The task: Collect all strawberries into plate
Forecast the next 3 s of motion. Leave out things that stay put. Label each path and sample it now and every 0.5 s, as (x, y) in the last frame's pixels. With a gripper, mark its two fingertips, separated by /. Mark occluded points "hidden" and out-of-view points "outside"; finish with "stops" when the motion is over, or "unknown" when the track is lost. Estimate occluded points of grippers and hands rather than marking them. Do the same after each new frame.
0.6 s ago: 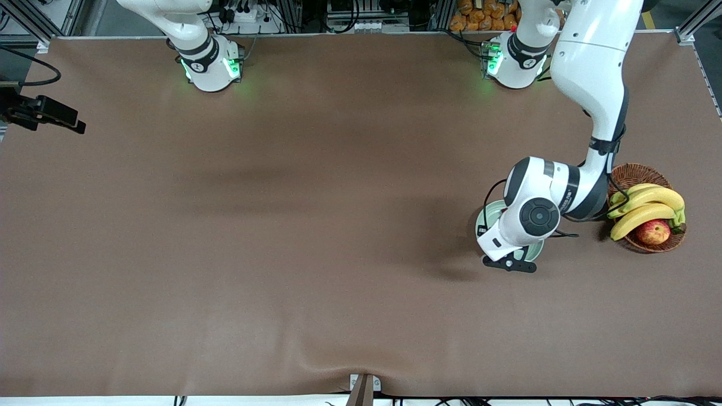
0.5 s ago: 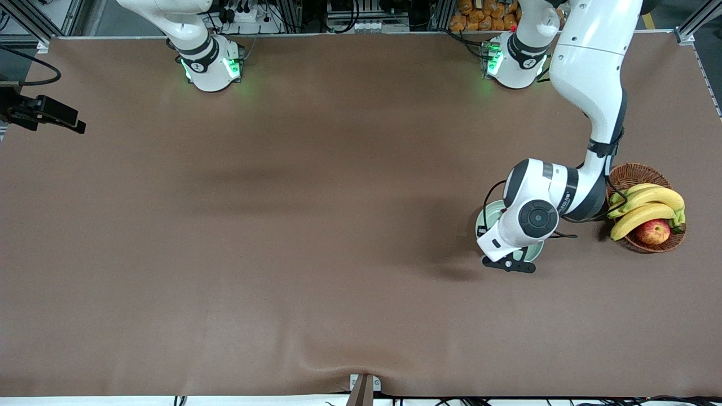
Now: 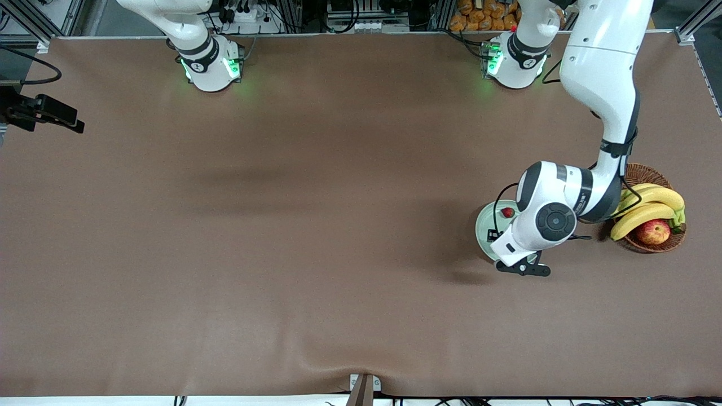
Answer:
robot's left gripper: (496, 241)/(517, 243) (508, 233)/(544, 236) (561, 219)/(603, 218) (587, 187)/(632, 184) (603, 162)/(651, 159) (627, 151)/(676, 148) (619, 148)/(667, 146)

